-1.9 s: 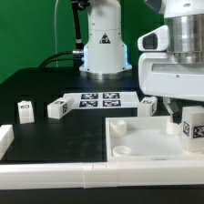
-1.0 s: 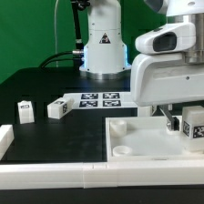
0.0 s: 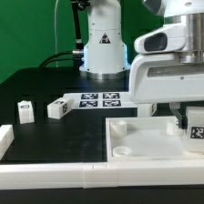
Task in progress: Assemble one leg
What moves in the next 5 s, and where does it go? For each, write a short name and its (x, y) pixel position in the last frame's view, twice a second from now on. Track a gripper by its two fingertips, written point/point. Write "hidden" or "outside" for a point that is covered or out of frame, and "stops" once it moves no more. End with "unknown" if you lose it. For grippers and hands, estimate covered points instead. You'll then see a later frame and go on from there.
gripper: (188, 128)/outside (185, 127)/(201, 130) (194, 125)/(202, 130) (185, 123)/outside (176, 128)/outside (180, 129)/outside (178, 130)/outside (186, 129)/(202, 127) (184, 127)/(202, 129) (188, 125)/(202, 129) (191, 124)/(200, 130)

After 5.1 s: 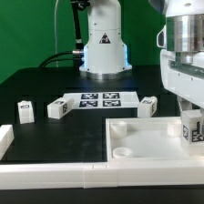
white table leg with tags: (194, 133) (195, 133) (195, 133) (192, 133) (187, 133) (186, 133) (192, 133) stops
white square tabletop: (155, 143) (155, 143) (155, 143) (154, 143) (149, 142) (148, 142) (153, 142) stops
gripper: (190, 123)/(202, 131) (179, 123)/outside (170, 127)/outside (169, 128)/outside (178, 127)/(197, 126) (176, 125)/(195, 128) (189, 122)/(198, 129) (190, 121)/(197, 131) (185, 121)/outside (173, 126)/outside (176, 127)/outside

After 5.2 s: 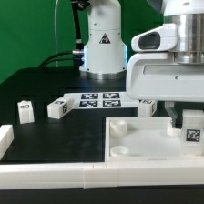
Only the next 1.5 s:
white table leg with tags: (192, 133) (186, 133) (172, 133) (170, 132)
white square tabletop: (153, 142) (150, 141) (141, 138) (140, 139)
gripper: (181, 127)/(202, 129) (176, 127)/(196, 129) (160, 125)/(177, 130) (153, 124)/(185, 133)

